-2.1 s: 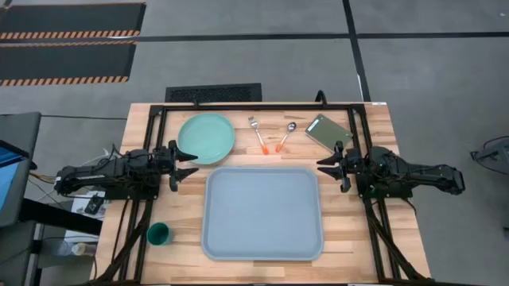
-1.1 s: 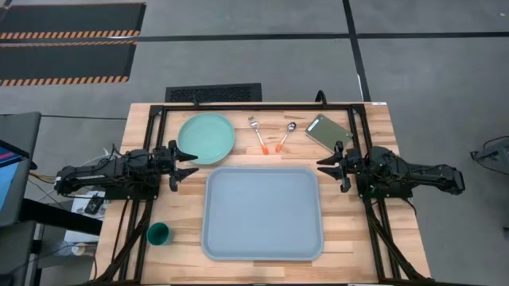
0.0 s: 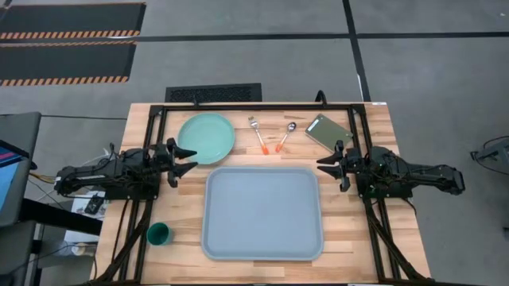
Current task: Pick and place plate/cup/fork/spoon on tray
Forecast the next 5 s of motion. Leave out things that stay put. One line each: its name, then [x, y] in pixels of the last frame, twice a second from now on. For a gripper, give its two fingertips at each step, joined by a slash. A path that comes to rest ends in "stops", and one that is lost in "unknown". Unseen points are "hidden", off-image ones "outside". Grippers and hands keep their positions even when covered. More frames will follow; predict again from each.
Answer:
dark green cup: [160, 234] [160, 234] [160, 234] [160, 234] [160, 234] [160, 234] [160, 234] [158, 233] [169, 228] [186, 215] [200, 197]
robot's left gripper: [197, 153]/[198, 163] [195, 153]/[193, 160] [203, 165]/[200, 171] [186, 221]/[185, 230] [163, 217]/[162, 229] [160, 216]/[159, 228] [160, 217]/[159, 229] [155, 221]/[155, 224] [163, 221]/[163, 221] [184, 207]/[184, 207] [197, 184]/[197, 184]

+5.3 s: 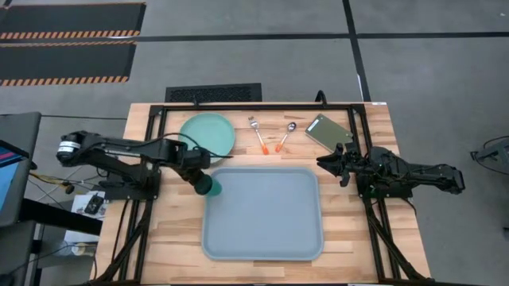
dark green cup: [208, 186] [212, 184] [216, 182] [219, 179] stops
robot's left gripper: [201, 181]/[201, 181] [212, 174]/[212, 174] [214, 174]/[214, 174] [216, 171]/[216, 171] [216, 170]/[216, 170] [218, 170]/[218, 170] [217, 170]/[217, 170] [217, 169]/[217, 170] [216, 167]/[218, 173] [218, 165]/[221, 172] [222, 162]/[225, 169]

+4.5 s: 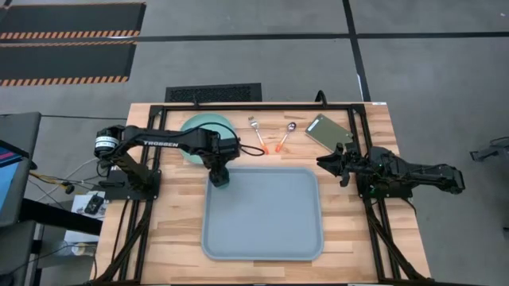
mint green plate: [206, 138] [206, 138] [206, 138] [206, 138] [206, 138] [206, 138] [206, 138] [207, 137] [210, 133] [214, 128] [218, 119]
robot's left gripper: [218, 165]/[221, 172] [222, 162]/[225, 169] [210, 141]/[213, 148] [195, 120]/[200, 126] [190, 113]/[196, 119] [183, 113]/[194, 121] [182, 113]/[193, 118] [186, 120]/[196, 126] [188, 125]/[192, 127] [192, 126]/[192, 126] [194, 106]/[194, 106]

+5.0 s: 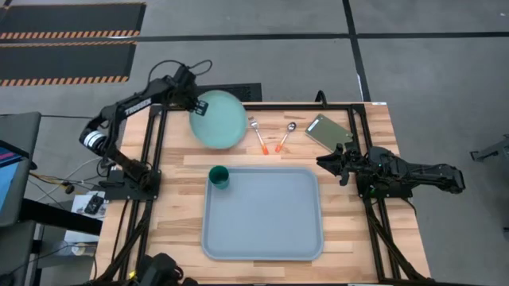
mint green plate: [218, 119] [235, 104] [239, 166] [229, 189] [220, 213] [212, 231] [214, 235] [218, 230] [221, 228] [225, 226] [230, 224]
robot's left gripper: [194, 106]/[194, 106] [207, 90]/[207, 90] [219, 135]/[219, 135] [209, 186]/[209, 186] [190, 189]/[190, 189] [189, 206]/[189, 206] [192, 208]/[192, 208] [198, 206]/[198, 206] [202, 204]/[202, 204] [204, 203]/[204, 203] [208, 203]/[208, 203]

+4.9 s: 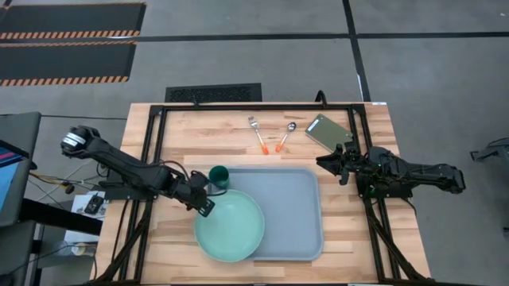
robot's left gripper: [207, 203]/[207, 203] [209, 198]/[209, 198] [212, 198]/[212, 198] [214, 200]/[214, 200] [209, 196]/[215, 201] [203, 194]/[211, 200] [203, 178]/[210, 183] [215, 145]/[222, 150] [217, 132]/[225, 137] stops
robot's right gripper: [316, 163]/[316, 160] [316, 163]/[316, 160] [316, 163]/[316, 160] [316, 163]/[316, 160] [316, 163]/[316, 160] [317, 162]/[316, 159] [323, 153]/[321, 150] [309, 156]/[310, 154] [299, 148]/[302, 146] [274, 137]/[278, 135] [257, 139]/[262, 136]

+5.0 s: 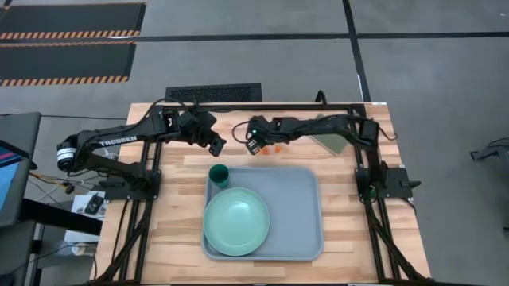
fork with orange handle: [259, 135] [258, 136] [258, 133] [262, 124] [284, 122] [298, 147] [283, 165] [276, 170] [275, 170] [275, 168] [276, 162]
robot's left gripper: [218, 135]/[225, 141] [218, 134]/[225, 141] [218, 133]/[225, 140] [219, 133]/[226, 139] [246, 121]/[248, 131] [263, 139]/[262, 148] [272, 138]/[270, 149] [272, 138]/[270, 149] [272, 138]/[271, 148] [272, 142]/[272, 145] [271, 134]/[271, 134]
robot's right gripper: [257, 139]/[262, 136] [256, 145]/[260, 142] [259, 145]/[260, 144] [262, 136]/[262, 136] [297, 115]/[297, 115] [297, 165]/[297, 165] [285, 173]/[285, 173] [277, 180]/[277, 180] [275, 180]/[275, 179] [275, 179]/[275, 179] [283, 176]/[284, 173]

